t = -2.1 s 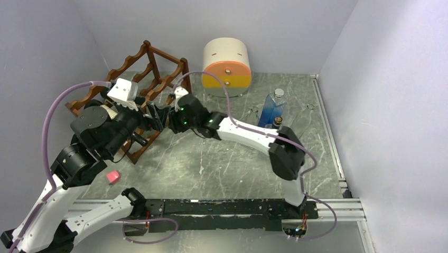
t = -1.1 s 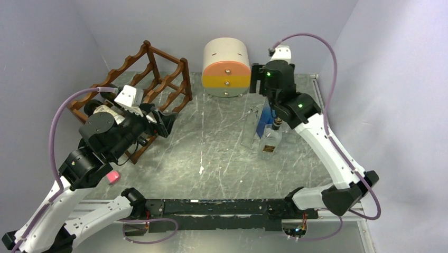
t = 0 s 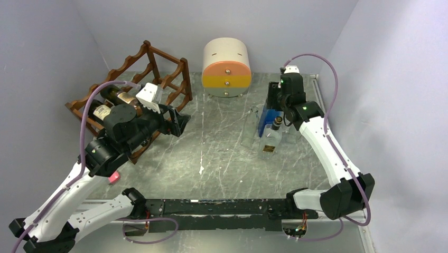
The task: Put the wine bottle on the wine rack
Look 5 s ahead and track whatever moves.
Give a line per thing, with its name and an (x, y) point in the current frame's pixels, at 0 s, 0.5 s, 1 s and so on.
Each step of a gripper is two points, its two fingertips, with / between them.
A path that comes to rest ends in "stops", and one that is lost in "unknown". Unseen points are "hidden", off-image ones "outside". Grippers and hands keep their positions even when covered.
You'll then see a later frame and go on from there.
blue glass bottle: (272, 110) (261, 107) (236, 112) (212, 118) (213, 121) (210, 118) (205, 120) (203, 120) (200, 121) (196, 122) (195, 124)
robot's left gripper: (170, 107)/(190, 115) (174, 109)/(194, 117) (176, 111)/(195, 119) (184, 116)/(202, 126) (195, 128)/(208, 143) (197, 120)/(208, 139) (192, 120)/(205, 137) (195, 123)/(204, 137) (187, 117)/(194, 133) (181, 111)/(185, 127) (182, 112)/(184, 126)
robot's right gripper: (270, 101)/(283, 101) (260, 93)/(273, 93) (249, 80)/(261, 80) (212, 97)/(222, 95) (218, 106)/(228, 104) (220, 102)/(230, 100) (217, 104)/(225, 102) (216, 104)/(223, 102) (222, 106)/(234, 98) (221, 109)/(234, 94) (217, 126)/(227, 111)

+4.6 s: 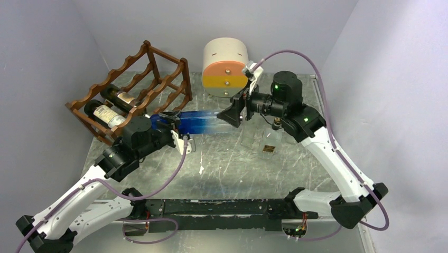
blue glass bottle: (195, 122) (195, 125) (195, 127) (198, 127) (205, 119) (209, 121) (211, 123) (202, 119) (190, 115) (177, 107) (159, 96)
robot's left gripper: (181, 111)/(184, 126) (183, 112)/(184, 127) (184, 113)/(185, 127) (186, 115)/(186, 129) (185, 105)/(188, 127) (177, 97)/(190, 121) (165, 89)/(187, 102) (155, 84)/(179, 95) (149, 87)/(173, 97) (149, 90)/(173, 100) (138, 85)/(164, 94)
robot's right gripper: (218, 115)/(229, 100) (217, 129)/(226, 114) (213, 139)/(220, 125) (213, 140)/(218, 131) (219, 133)/(228, 125) (224, 133)/(234, 126) (219, 134)/(228, 127) (208, 129)/(218, 123) (198, 127)/(207, 121) (187, 120)/(195, 114) (168, 108)/(176, 102)

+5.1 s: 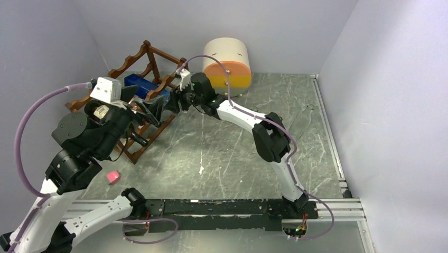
blue glass bottle: (153, 92) (148, 89) stops
clear unlabeled glass bottle: (251, 126) (251, 126) (251, 126) (251, 126) (251, 126) (251, 126) (251, 126) (251, 126) (251, 126) (251, 126) (239, 126)
robot's left gripper: (139, 85)/(165, 94) (140, 86)/(166, 95) (138, 87)/(164, 96) (140, 89)/(166, 97) (140, 89)/(166, 98) (140, 90)/(166, 99) (139, 93)/(165, 102) (145, 104)/(169, 112) (154, 109)/(177, 117) (158, 110)/(180, 118) (162, 112)/(183, 120)
robot's right gripper: (166, 106)/(173, 100) (160, 104)/(168, 97) (158, 101)/(165, 95) (157, 100)/(165, 94) (153, 97)/(164, 88) (156, 95)/(169, 85) (166, 89)/(180, 80) (215, 91)/(234, 86) (243, 96)/(264, 95) (247, 107)/(260, 106) (241, 109)/(247, 108)

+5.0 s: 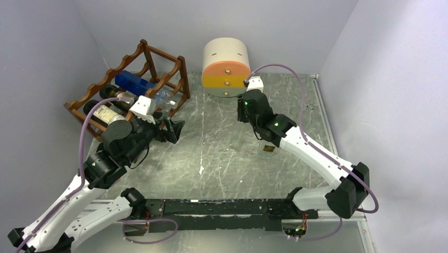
clear unlabeled glass bottle: (238, 126) (212, 128) (211, 132) (210, 135) (208, 137) (207, 139) (209, 138) (216, 125) (222, 114) (222, 106) (220, 105)
robot's left gripper: (163, 112)/(184, 120) (174, 124)/(193, 131) (181, 127)/(199, 132) (192, 131)/(207, 145) (199, 136)/(209, 150) (205, 138)/(212, 152) (211, 137)/(215, 149) (215, 119)/(219, 132) (219, 106)/(220, 119) (221, 95)/(221, 107) (223, 98)/(221, 109)
robot's right gripper: (239, 109)/(245, 108) (217, 106)/(223, 105) (226, 123)/(231, 122) (224, 126)/(229, 125) (223, 126)/(228, 125) (220, 132)/(225, 130) (224, 132)/(229, 130) (229, 125)/(242, 119) (238, 124)/(251, 116) (237, 130)/(248, 122) (235, 132)/(242, 128)

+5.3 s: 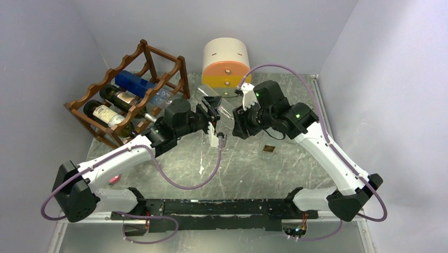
clear unlabeled glass bottle: (219, 105) (217, 105) (216, 103) (220, 96) (223, 84) (210, 74) (186, 66) (158, 62) (154, 63) (150, 64) (147, 62)
robot's left gripper: (223, 99)/(220, 110) (222, 99)/(219, 110) (221, 98)/(218, 109) (220, 94)/(218, 109) (212, 88)/(215, 109) (185, 63)/(207, 83) (133, 49)/(160, 53) (121, 67)/(138, 59) (147, 79)/(153, 71) (157, 75)/(163, 69) (158, 75)/(161, 69)
robot's right gripper: (233, 133)/(241, 128) (229, 134)/(240, 127) (228, 133)/(237, 126) (230, 130)/(240, 124) (235, 119)/(246, 114) (224, 104)/(235, 99) (192, 99)/(202, 93) (172, 90)/(181, 83) (170, 94)/(178, 86) stops

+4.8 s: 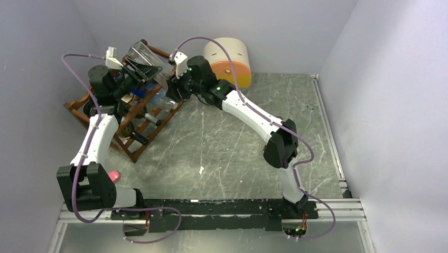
clear unlabeled glass bottle: (150, 63) (142, 62) (134, 60) (134, 64) (136, 68) (139, 73) stops
robot's left gripper: (158, 73)/(161, 68) (148, 68)/(151, 61) (135, 67)/(137, 58) (136, 72)/(137, 62) (137, 79)/(138, 68) (134, 81)/(138, 68) (120, 81)/(129, 67) (111, 74)/(125, 68) (164, 93)/(177, 107) (168, 98)/(180, 115) (171, 101)/(182, 116)
robot's right gripper: (167, 95)/(175, 87) (167, 92)/(181, 80) (184, 85)/(202, 73) (192, 90)/(208, 78) (191, 92)/(208, 82) (192, 92)/(208, 82) (196, 93)/(213, 82) (214, 97)/(234, 89) (248, 102)/(271, 101) (268, 107)/(289, 110) (270, 117)/(281, 119)

